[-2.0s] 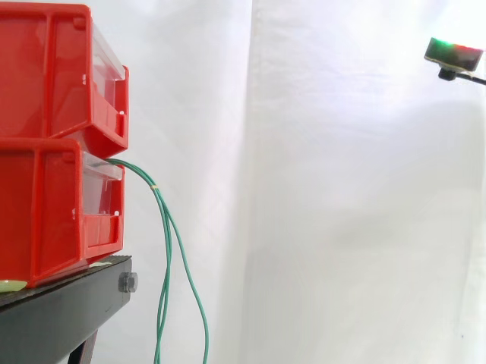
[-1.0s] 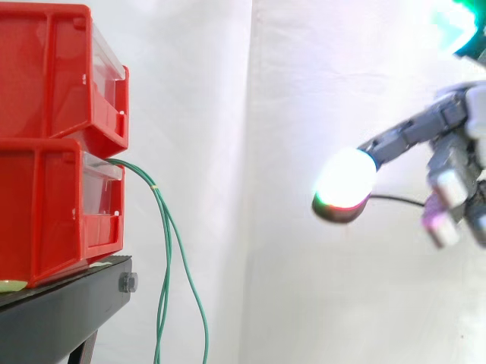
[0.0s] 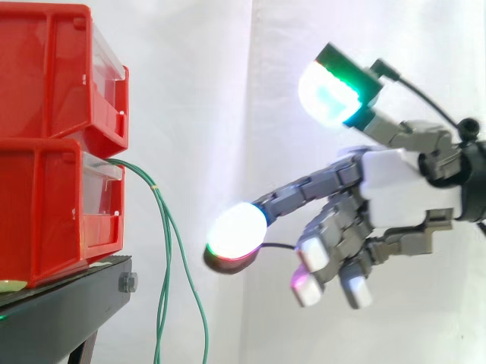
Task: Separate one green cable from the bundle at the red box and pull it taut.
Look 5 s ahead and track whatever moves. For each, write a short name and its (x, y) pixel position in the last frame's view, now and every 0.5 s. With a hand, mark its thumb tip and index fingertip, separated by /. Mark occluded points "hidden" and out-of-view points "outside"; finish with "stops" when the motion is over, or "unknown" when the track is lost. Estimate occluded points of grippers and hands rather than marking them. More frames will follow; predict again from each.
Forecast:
green cable: (180, 243) (180, 243) (180, 243) (177, 242) (166, 238) (165, 227) (169, 214) (168, 206) (196, 202) (210, 195) (238, 196)
green cable with yellow tape: (169, 243) (169, 243) (168, 243) (166, 242) (159, 238) (159, 227) (162, 213) (161, 206) (184, 204) (201, 200) (235, 197)
green cable: (166, 244) (166, 244) (166, 244) (163, 243) (154, 238) (154, 229) (158, 216) (157, 208) (180, 206) (200, 205) (232, 201)
five-fingered robot hand: (303, 96)/(212, 231) (270, 89)/(178, 224) (257, 75)/(158, 224) (246, 67)/(139, 229) (241, 39)/(124, 208) (251, 28)/(119, 186) (269, 19)/(116, 157) (277, 9)/(112, 141) (304, 20)/(126, 144) (320, 23)/(138, 138) (323, 32)/(166, 148)

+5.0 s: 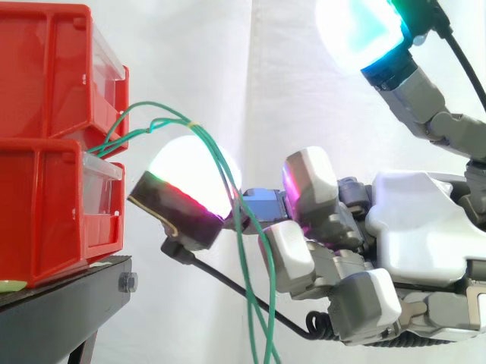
green cable: (238, 196) (266, 184) (287, 178) (299, 167) (293, 167) (278, 176) (267, 183) (261, 187) (254, 191) (251, 199) (250, 206)
green cable with yellow tape: (235, 197) (261, 190) (278, 181) (290, 167) (287, 166) (274, 174) (263, 180) (257, 183) (250, 186) (246, 194) (240, 206)
green cable: (232, 201) (259, 194) (276, 186) (259, 187) (244, 193) (237, 198) (232, 202) (230, 204) (227, 206) (226, 210) (224, 212)
five-fingered robot hand: (323, 32)/(166, 148) (324, 42)/(204, 150) (325, 46)/(223, 144) (315, 54)/(242, 136) (302, 94)/(253, 149) (290, 153)/(259, 177) (280, 187)/(263, 200) (275, 185)/(264, 218) (270, 183)/(265, 236) (270, 205)/(267, 249) (280, 244)/(271, 256)

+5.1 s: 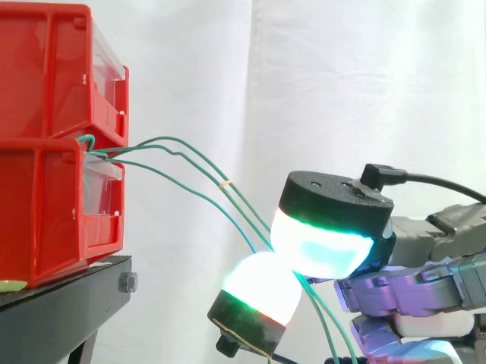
green cable: (250, 207) (244, 205) (242, 207) (240, 208) (241, 208) (235, 215) (239, 217) (254, 216) (269, 214) (285, 212) (296, 192)
green cable with yellow tape: (238, 209) (238, 198) (234, 204) (195, 215) (181, 221) (186, 221) (185, 223) (183, 225) (185, 225) (187, 225) (191, 223)
green cable: (224, 212) (223, 215) (225, 215) (225, 215) (225, 215) (228, 214) (236, 213) (247, 213) (260, 213) (273, 212) (286, 197)
five-fingered robot hand: (283, 250)/(272, 257) (305, 273)/(273, 279) (276, 251)/(277, 290) (291, 296)/(279, 295) (283, 264)/(280, 294) (278, 262)/(278, 289) (308, 294)/(300, 296) (353, 316)/(338, 313) (378, 312)/(362, 307) (399, 301)/(382, 295) (411, 270)/(393, 266)

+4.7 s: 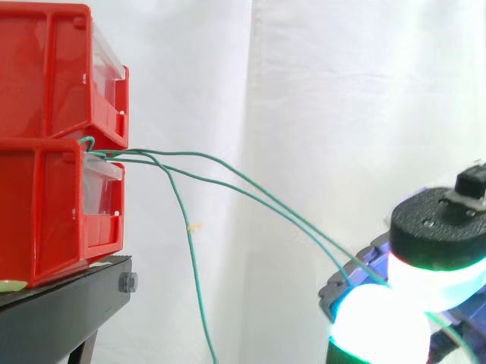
green cable: (292, 212) (299, 179) (306, 146) (324, 144) (342, 143) (330, 118) stops
green cable with yellow tape: (188, 225) (193, 222) (198, 218) (198, 218) (198, 217) (194, 217) stops
green cable: (278, 212) (292, 187) (306, 162) (301, 149) (295, 136) (285, 136) stops
five-fingered robot hand: (407, 297)/(390, 290) (413, 252)/(396, 250) (420, 208)/(402, 210) (397, 184)/(379, 185) (374, 160)/(357, 160) (353, 130)/(339, 128) (353, 131)/(339, 129) stops

